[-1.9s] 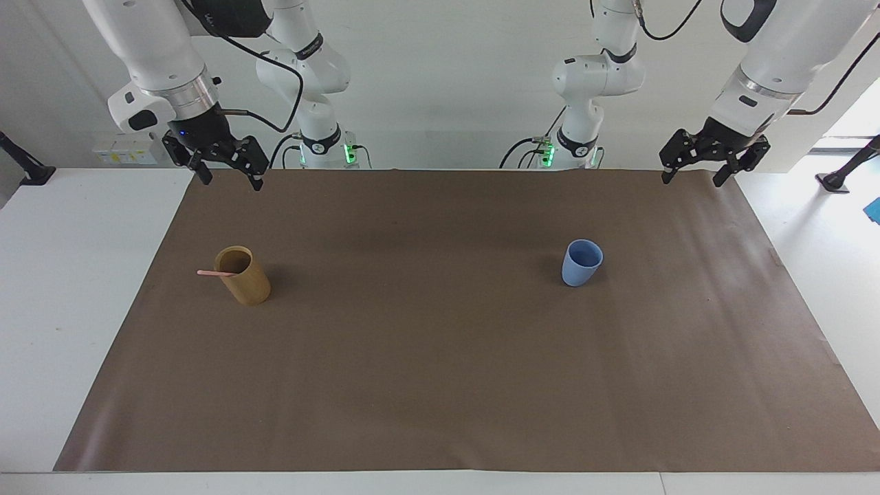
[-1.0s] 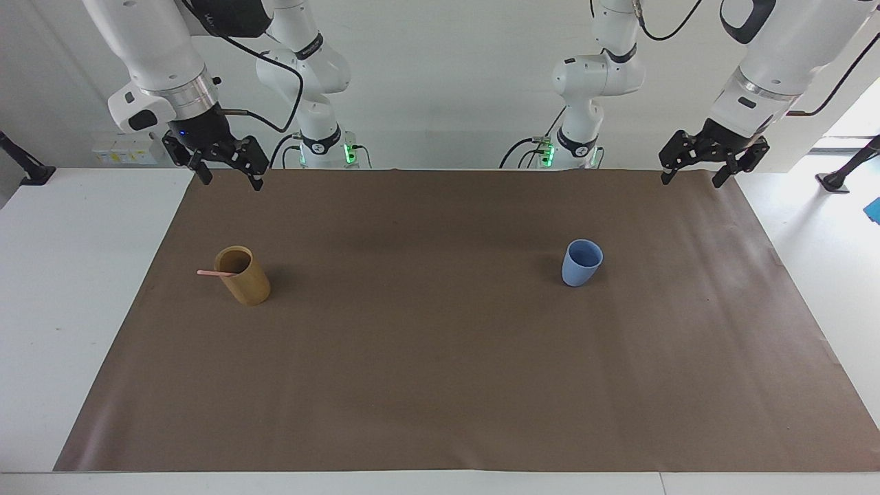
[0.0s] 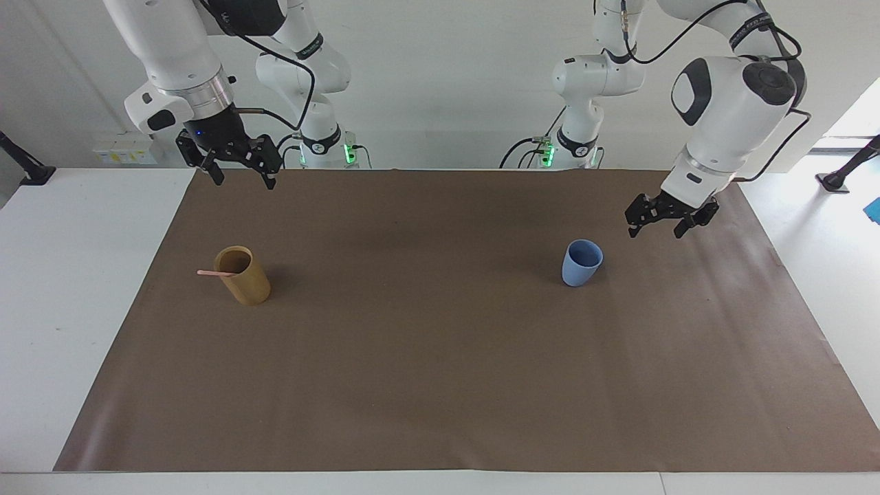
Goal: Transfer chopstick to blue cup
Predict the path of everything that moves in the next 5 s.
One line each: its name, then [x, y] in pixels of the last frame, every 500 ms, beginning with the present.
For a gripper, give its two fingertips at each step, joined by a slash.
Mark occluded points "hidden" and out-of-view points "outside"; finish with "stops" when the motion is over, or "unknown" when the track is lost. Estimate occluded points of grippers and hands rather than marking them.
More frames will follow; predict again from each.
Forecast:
blue cup: [582, 263] [582, 263] [582, 263] [583, 263] [574, 258] [501, 254] [454, 254] [445, 256] [441, 263] stops
robot's left gripper: [636, 233]/[679, 234] [600, 253]/[638, 252] [585, 260]/[619, 259] [596, 262]/[604, 262] [589, 253]/[591, 253] [502, 250]/[504, 250] [466, 252]/[468, 252] [455, 259]/[457, 259] stops
robot's right gripper: [221, 181]/[269, 185] [224, 181]/[272, 185] [213, 180]/[260, 185] [209, 180]/[256, 186] [208, 180]/[255, 186] [208, 180]/[255, 186] [202, 188]/[248, 194] [168, 235]/[213, 240] [180, 276]/[226, 276] [197, 278]/[212, 277] [202, 275]/[207, 274]

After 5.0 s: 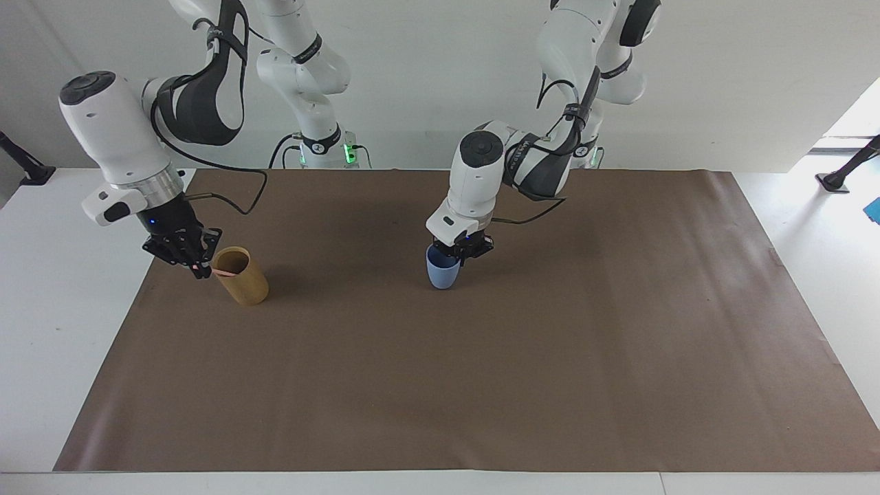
blue cup: [443, 265] [454, 270] stops
pink chopstick: [225, 274] [217, 242] [221, 240] [229, 239] [276, 235] [363, 230] [416, 232] [438, 238] [448, 244] [452, 251] [454, 261]
robot's left gripper: [457, 264]/[459, 264] [468, 268]/[470, 268] [469, 266]/[471, 266] [461, 266]/[480, 265] [468, 254]/[508, 253] [565, 239]/[609, 238] [636, 241]/[680, 242] [666, 202]/[714, 205] [677, 169]/[728, 173] stops
robot's right gripper: [203, 275]/[207, 275] [189, 235]/[194, 234] [197, 232]/[202, 231] [218, 230]/[223, 230] [251, 228]/[256, 227] [344, 217]/[349, 216] [412, 218]/[416, 217] [437, 229]/[442, 228] [443, 237]/[447, 235] [447, 246]/[451, 245] [444, 250]/[460, 245]

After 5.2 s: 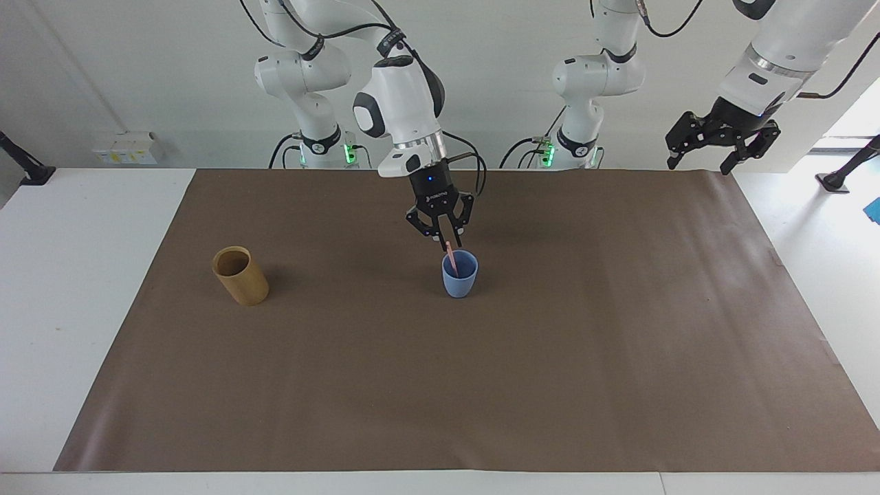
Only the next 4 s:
robot's right gripper: [438, 249]/[468, 240] [389, 249]/[436, 241] [320, 198]/[369, 202] [299, 195]/[349, 200] [276, 201]/[324, 206] [251, 193]/[298, 199] [231, 187]/[276, 193] stops

